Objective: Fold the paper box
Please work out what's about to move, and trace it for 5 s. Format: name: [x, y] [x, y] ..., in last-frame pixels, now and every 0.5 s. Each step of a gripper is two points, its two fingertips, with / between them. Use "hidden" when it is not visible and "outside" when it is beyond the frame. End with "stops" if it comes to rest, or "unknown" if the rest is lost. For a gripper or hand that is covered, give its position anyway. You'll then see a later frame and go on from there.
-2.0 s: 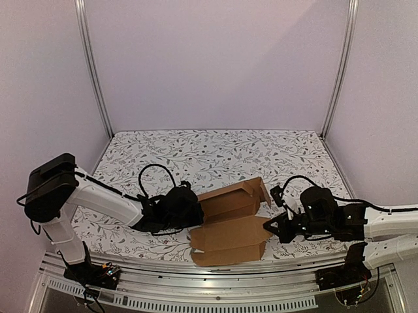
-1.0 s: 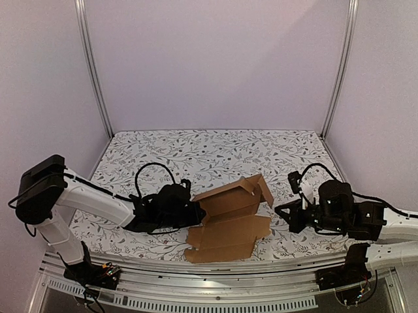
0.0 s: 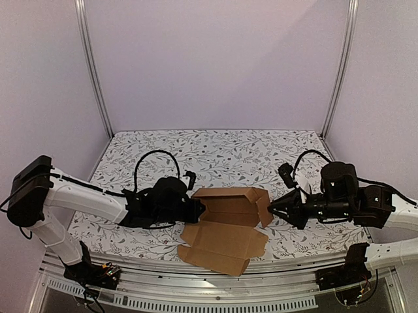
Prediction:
brown cardboard box: [226, 227] [224, 227] [219, 224] [215, 224] [214, 222] [213, 219] [213, 217] [212, 216] stops
robot's left gripper: [203, 207]/[204, 207] [202, 207]/[202, 207] [196, 205]/[197, 205] [191, 205]/[192, 205] [188, 203]/[189, 203] [187, 202]/[188, 202] [186, 202]/[187, 202] [185, 203]/[185, 203] [183, 203]/[183, 203] [181, 204]/[187, 203] [172, 202]/[186, 200]
robot's right gripper: [268, 209]/[271, 206] [259, 214]/[262, 209] [249, 212]/[256, 204] [242, 207]/[251, 200] [232, 208]/[243, 201] [231, 201]/[241, 195] [234, 196]/[239, 193] [234, 192]/[236, 192] [232, 192]/[233, 191] [231, 190]/[232, 190] [228, 186]/[228, 186]

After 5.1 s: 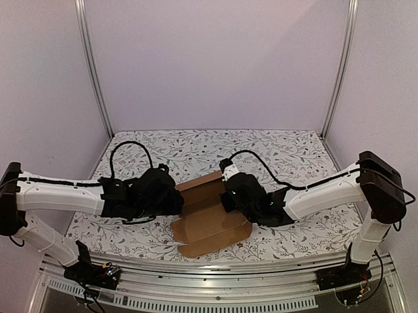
brown cardboard box: [210, 215] [208, 223] [206, 228] stops
robot's left gripper: [169, 202]/[183, 201] [160, 193]/[175, 195] [192, 186]/[192, 186] [205, 189]/[205, 189] [208, 190]/[208, 190] [210, 191]/[210, 191] [209, 191]/[209, 191] [200, 189]/[200, 189] [189, 187]/[193, 187] [178, 191]/[193, 194] [188, 197]/[204, 205]
robot's right gripper: [227, 185]/[227, 184] [217, 190]/[217, 189] [211, 198]/[211, 198] [210, 197]/[210, 197] [209, 200]/[211, 197] [206, 198]/[211, 194] [207, 194]/[207, 193] [204, 198]/[210, 192] [209, 206]/[220, 195] [226, 207]/[239, 196] [248, 214]/[263, 203]

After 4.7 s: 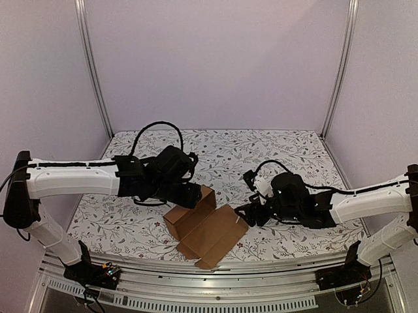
brown cardboard box: [204, 226] [204, 226] [204, 227] [204, 220] [196, 215] [202, 211] [209, 209] stops
robot's left gripper: [184, 192]/[201, 197] [190, 196]/[205, 205] [187, 199]/[194, 205] [178, 200]/[181, 202] [179, 209]/[179, 209] [182, 217]/[183, 217] [188, 223]/[194, 221] [184, 219]/[198, 216] [172, 199]/[189, 201] [181, 189]/[196, 196] [185, 190]/[197, 197]
robot's right gripper: [236, 210]/[250, 199] [252, 218]/[267, 207] [252, 221]/[267, 210] [252, 218]/[267, 207] [255, 210]/[271, 199] [254, 209]/[270, 199] [249, 212]/[266, 202] [246, 221]/[262, 209] [237, 232]/[253, 220] stops

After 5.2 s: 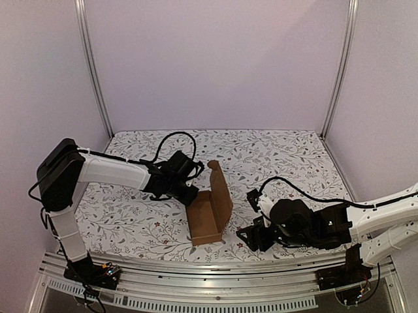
brown cardboard box: [210, 208] [223, 191] [221, 193] [221, 195] [223, 200] [221, 201] [221, 201] [221, 201] [221, 200] [222, 199] [223, 203]
robot's left gripper: [186, 191]/[195, 196] [191, 195]/[192, 196] [192, 206]/[193, 206] [194, 215]/[196, 215] [183, 219]/[195, 219] [177, 208]/[192, 209] [166, 194]/[185, 198] [171, 189]/[190, 194] [174, 183]/[190, 188] [178, 183]/[191, 188] [178, 184]/[189, 189]
robot's right gripper: [237, 233]/[253, 222] [237, 234]/[253, 223] [244, 217]/[264, 207] [248, 210]/[268, 200] [249, 205]/[267, 195] [248, 198]/[265, 189] [249, 195]/[259, 190] [251, 195]/[256, 192] [254, 194]/[254, 194] [255, 196]/[255, 196] [258, 201]/[258, 201]

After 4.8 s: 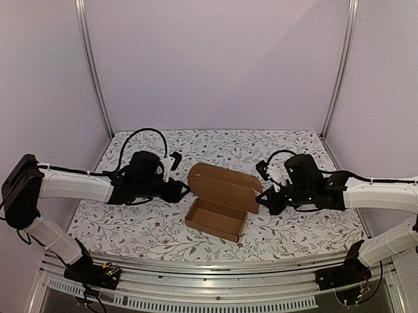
brown cardboard box: [222, 201] [224, 206] [225, 205] [224, 205] [223, 206] [223, 210] [226, 217] [227, 224] [229, 229] [229, 233] [230, 236]
robot's left gripper: [178, 185]/[189, 190] [182, 184]/[192, 189] [190, 191]/[193, 193] [193, 191]/[193, 191] [190, 198]/[190, 198] [193, 206]/[193, 206] [198, 214]/[198, 214] [197, 221]/[197, 221] [198, 227]/[198, 227] [189, 229]/[199, 233] [181, 226]/[194, 231]
robot's right gripper: [257, 200]/[257, 200] [260, 203]/[260, 202] [261, 204]/[261, 204] [260, 201]/[260, 201] [254, 202]/[254, 202] [250, 202]/[250, 202] [251, 209]/[251, 209] [255, 217]/[255, 216] [257, 223]/[258, 222] [259, 225]/[260, 224] [260, 229]/[261, 228]

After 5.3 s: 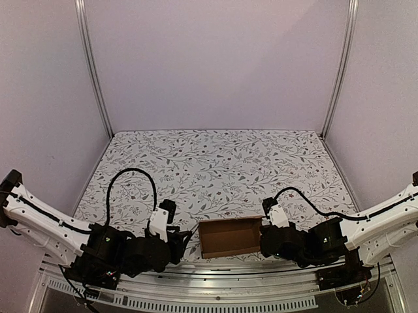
brown cardboard box: [231, 237] [231, 240] [230, 241] [233, 244] [232, 243] [229, 242] [224, 240] [222, 242] [222, 245] [221, 244] [225, 244]
robot's left gripper: [180, 229]/[191, 233] [180, 225]/[185, 226] [195, 240]/[195, 240] [203, 244]/[203, 244] [202, 243]/[202, 243] [205, 242]/[205, 242] [204, 246]/[204, 246] [193, 245]/[193, 245] [175, 237]/[175, 237] [188, 223]/[188, 223] [211, 229]/[211, 229]
robot's right gripper: [260, 229]/[261, 229] [260, 228]/[260, 228] [258, 227]/[258, 227] [258, 230]/[258, 230] [257, 228]/[257, 227] [255, 228]/[256, 228] [253, 231]/[253, 231] [253, 240]/[253, 240] [255, 244]/[255, 244] [253, 247]/[259, 244] [258, 252]/[265, 247]

